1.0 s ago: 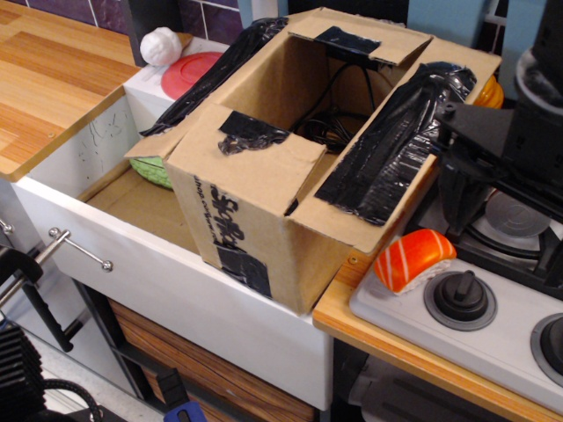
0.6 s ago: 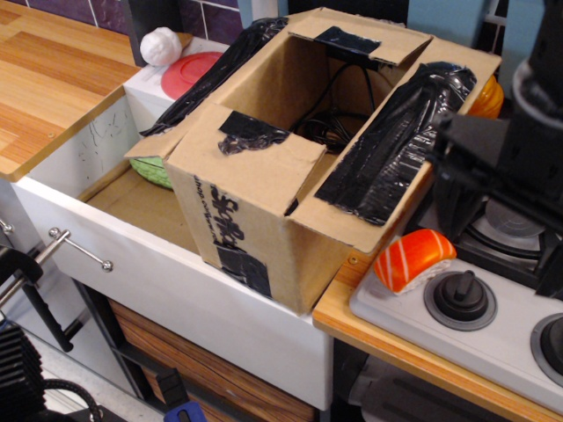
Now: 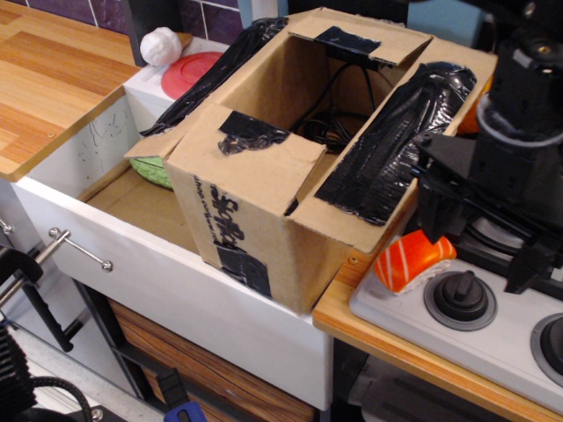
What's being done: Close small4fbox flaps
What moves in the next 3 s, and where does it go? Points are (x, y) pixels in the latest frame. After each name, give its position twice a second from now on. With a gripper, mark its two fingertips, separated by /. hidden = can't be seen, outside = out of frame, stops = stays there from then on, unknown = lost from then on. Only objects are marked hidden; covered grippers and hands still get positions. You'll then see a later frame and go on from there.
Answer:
black robot gripper: (433, 243)/(511, 291) (443, 232)/(515, 278) (421, 207)/(487, 265) (383, 144)/(443, 208) (356, 135)/(411, 195) (330, 127)/(378, 182) (303, 118)/(346, 170)

